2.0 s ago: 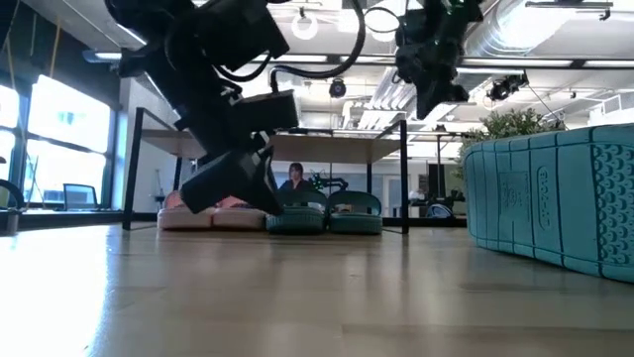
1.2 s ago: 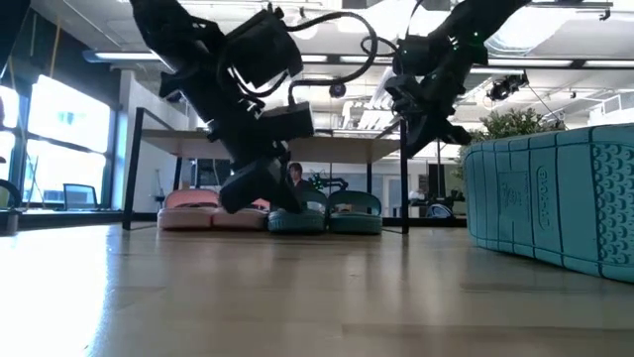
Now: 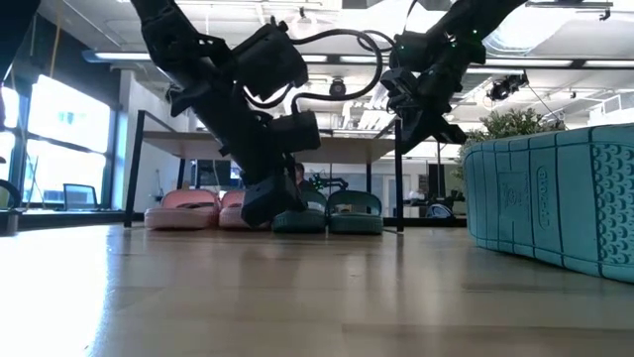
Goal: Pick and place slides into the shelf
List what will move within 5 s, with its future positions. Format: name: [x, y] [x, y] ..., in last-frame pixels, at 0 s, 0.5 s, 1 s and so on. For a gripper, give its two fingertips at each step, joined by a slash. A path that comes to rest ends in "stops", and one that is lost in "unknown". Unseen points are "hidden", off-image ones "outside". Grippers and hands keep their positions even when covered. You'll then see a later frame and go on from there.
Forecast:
robot's left gripper: [309, 200]/[309, 200] [317, 192]/[317, 192] [321, 183]/[321, 184] [374, 193]/[374, 193] [379, 198]/[379, 198] [368, 201]/[368, 201] [377, 204]/[377, 204] [375, 211]/[375, 211] [371, 210]/[371, 210] [372, 205]/[372, 205] [369, 202]/[369, 202]

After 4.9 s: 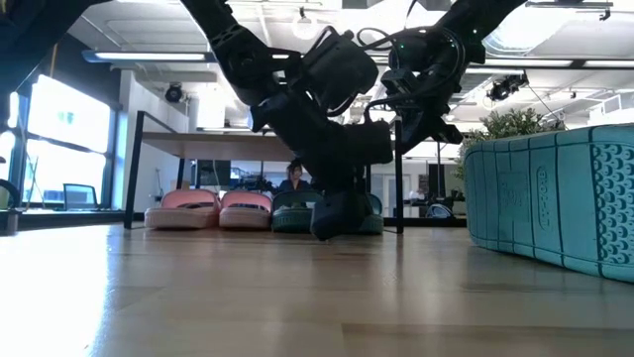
robot's left gripper: [368, 203]/[368, 203] [384, 175]/[384, 175] [280, 139]/[280, 139] [177, 191]/[177, 191] [155, 220]/[155, 220] [170, 223]/[170, 223] [172, 225]/[172, 225] [176, 224]/[176, 224] [182, 207]/[182, 207] [183, 208]/[183, 208] [204, 202]/[204, 202]

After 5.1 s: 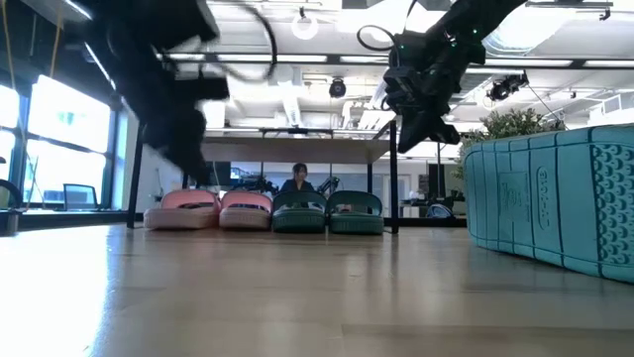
robot's left gripper: [217, 179]/[217, 179] [194, 73]/[194, 73] [148, 96]/[148, 96] [162, 97]/[162, 97] [167, 98]/[167, 98] [167, 98]/[167, 98] [168, 98]/[168, 98] [175, 88]/[175, 88] [219, 31]/[219, 31] [244, 6]/[244, 6] outside
robot's right gripper: [401, 151]/[401, 151] [407, 150]/[407, 150] [402, 134]/[402, 134] [381, 127]/[381, 127] [367, 151]/[367, 151] [370, 159]/[370, 159] [376, 161]/[376, 161] [388, 144]/[388, 144] [416, 91]/[416, 91] [457, 4]/[457, 4] [508, 2]/[508, 2]

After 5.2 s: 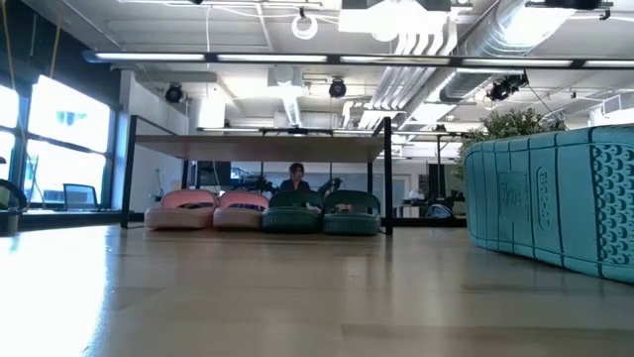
teal slide sandal: [558, 201] [558, 201] [558, 201] [558, 201] [555, 199] [539, 185] [523, 172] [393, 36] [354, 5] [328, 46] [305, 85]
robot's left gripper: outside outside outside outside [199, 12]/[199, 12] [202, 20]/[202, 20] [202, 20]/[202, 20] [137, 30]/[137, 30] [104, 12]/[104, 12] [155, 25]/[155, 25] [161, 28]/[161, 28]
robot's right gripper: outside outside outside [632, 152]/[632, 159] [589, 164]/[592, 168] [528, 164]/[537, 164] [510, 162]/[510, 162] outside outside [340, 32]/[340, 32] [299, 72]/[299, 72]

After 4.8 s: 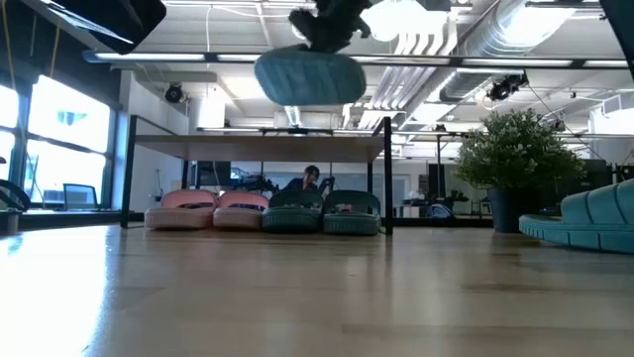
teal slide sandal: [310, 75] [299, 99] [304, 109] [302, 114] [298, 116] [297, 117] [297, 118] [296, 119] [294, 119] [292, 119] [286, 120]
robot's left gripper: [157, 26]/[157, 26] [159, 38]/[159, 38] [186, 41]/[186, 41] [187, 40]/[187, 40] [190, 37]/[190, 37] outside outside/[286, 3] [278, 64]/[283, 73] [279, 89]/[281, 101] [273, 85]/[275, 97] [269, 97]/[271, 106]
robot's right gripper: [313, 63]/[313, 63] [295, 83]/[295, 83] [304, 95]/[304, 95] [298, 104]/[298, 104] [293, 107]/[297, 103] [293, 90]/[298, 85] [331, 42]/[333, 40] [373, 31]/[375, 29] [397, 34]/[400, 33] [396, 31]/[398, 30] [395, 28]/[398, 28]

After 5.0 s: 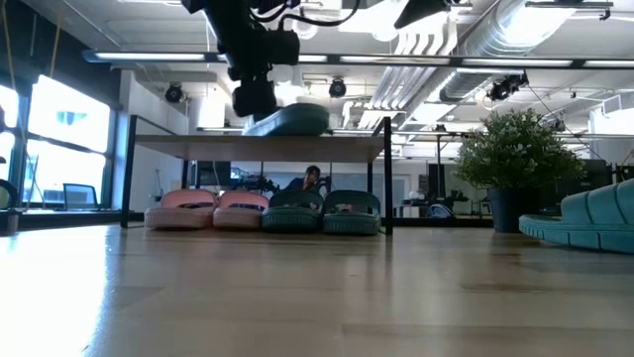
robot's left gripper: [269, 97]/[271, 106] [274, 97]/[274, 100] [280, 96]/[280, 96] [285, 78]/[285, 88] [280, 91]/[277, 106] [278, 108]/[276, 119] [281, 113]/[280, 115] [284, 111]/[284, 112] [292, 104]/[292, 104] [295, 108]/[295, 108] [287, 110]/[286, 113]

